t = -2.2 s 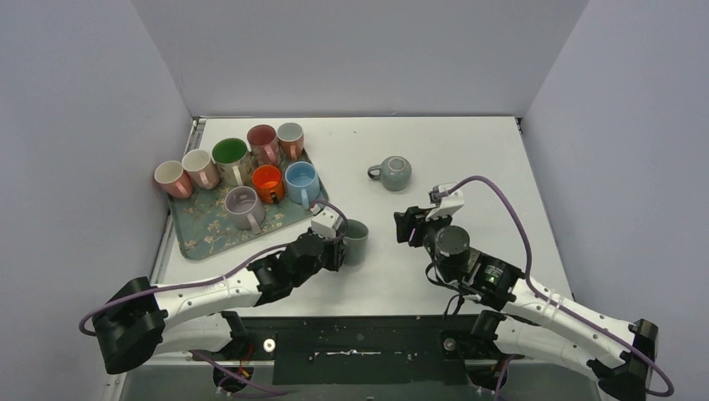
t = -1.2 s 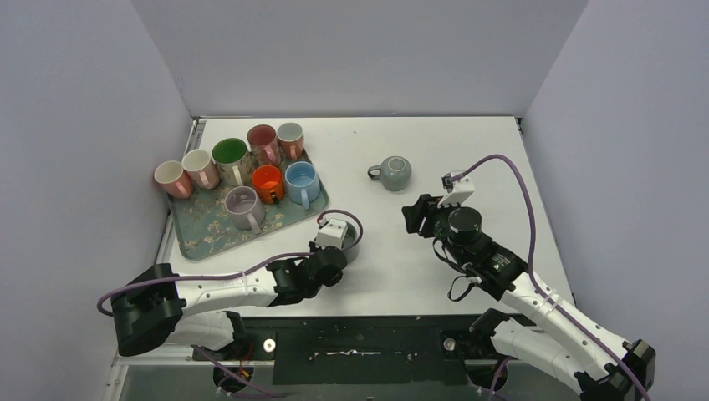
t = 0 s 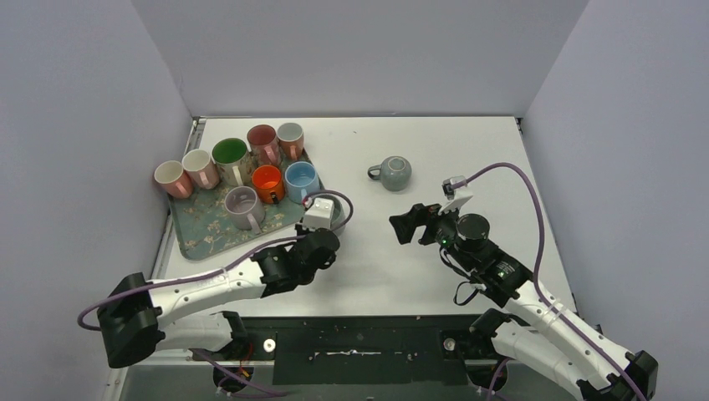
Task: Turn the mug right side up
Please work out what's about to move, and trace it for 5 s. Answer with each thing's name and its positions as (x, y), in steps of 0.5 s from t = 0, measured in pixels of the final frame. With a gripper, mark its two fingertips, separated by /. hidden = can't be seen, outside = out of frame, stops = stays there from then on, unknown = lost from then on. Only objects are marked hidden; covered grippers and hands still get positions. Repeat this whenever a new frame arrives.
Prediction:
grey-green tapered mug: (327, 217) (262, 175) (184, 182) (178, 197) (190, 207) (194, 209) stops
robot's left gripper: (320, 236)/(324, 237) (266, 199)/(271, 199) (195, 198)/(199, 195) (204, 220)/(207, 217) (210, 221)/(213, 219) (214, 227)/(217, 224) (214, 222)/(218, 219) (214, 218)/(218, 213) (215, 211)/(219, 207) (207, 201)/(220, 188) (236, 197)/(263, 188)
robot's right gripper: (392, 217)/(419, 211) (388, 224)/(414, 216) (385, 230)/(410, 218) (379, 237)/(403, 223) (379, 236)/(403, 222) (380, 235)/(404, 221) (381, 233)/(405, 219) (385, 233)/(409, 219) (384, 234)/(408, 221) (381, 234)/(406, 223) (369, 195)/(398, 186)

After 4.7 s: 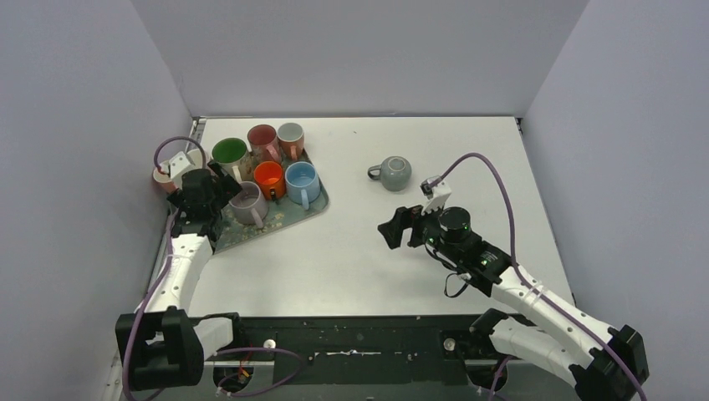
round blue-grey mug: (393, 173) (393, 173) (393, 173) (394, 174) (396, 177) (400, 182) (410, 200) (413, 202) (415, 205) (415, 206) (409, 205)
robot's left gripper: (207, 200)/(231, 181) (249, 204)/(277, 200) (258, 210)/(287, 211) (255, 209)/(284, 211) stops
robot's right gripper: (380, 226)/(406, 218) (369, 187)/(396, 176) (371, 174)/(384, 159) (371, 177)/(377, 163) (375, 174)/(377, 168) (380, 174)/(381, 170) (390, 195)/(391, 191) (393, 201)/(397, 193) (397, 200)/(401, 194) stops

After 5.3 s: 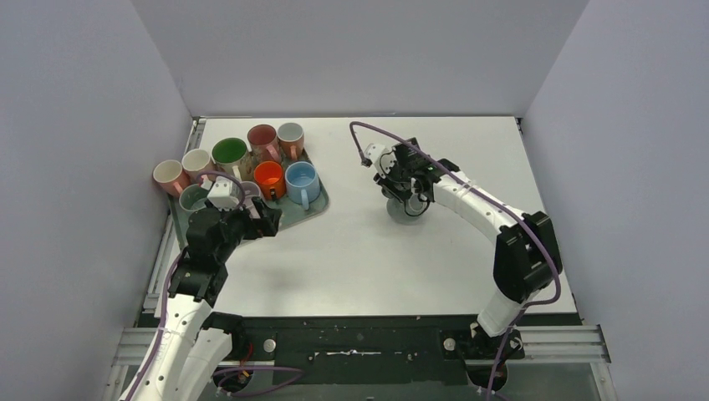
round blue-grey mug: (405, 205) (377, 216) (348, 226) (338, 233) (336, 235) (332, 239) (313, 239) (278, 235) (242, 233) (217, 233) (214, 235)
robot's left gripper: (253, 210)/(281, 210) (274, 208)/(295, 210) (298, 191)/(308, 199) (323, 200)/(329, 210) (337, 208)/(340, 213) (337, 212)/(338, 215) (326, 219)/(328, 221) (297, 220)/(299, 222) (251, 214)/(254, 216) (226, 215)/(229, 217) (231, 219)/(233, 222)
robot's right gripper: (391, 193)/(393, 191) (370, 196)/(372, 193) (348, 208)/(349, 205) (342, 210)/(342, 207) (338, 213)/(338, 210) (338, 213)/(338, 210) (352, 214)/(361, 194) (362, 227)/(376, 204) (366, 229)/(379, 205) (365, 235)/(376, 211) (363, 238)/(374, 213)

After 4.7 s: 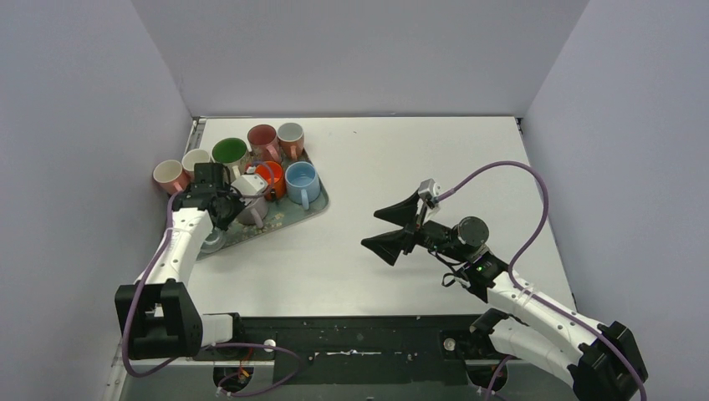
robot's left gripper: (227, 217)/(229, 219) (231, 220)/(234, 222) (234, 219)/(236, 221) (239, 215)/(244, 221) (240, 217)/(241, 219) (235, 215)/(237, 217) (233, 214)/(235, 217) (236, 209)/(243, 219) (233, 189)/(253, 212) (243, 163)/(275, 182) (266, 183)/(290, 192)
robot's right gripper: (363, 238)/(374, 213) (363, 238)/(374, 213) (362, 239)/(374, 213) (362, 239)/(375, 214) (362, 239)/(375, 214) (362, 239)/(375, 214) (362, 239)/(375, 214) (361, 241)/(374, 215) (361, 241)/(374, 216) (364, 219)/(385, 206) (401, 183)/(434, 183)

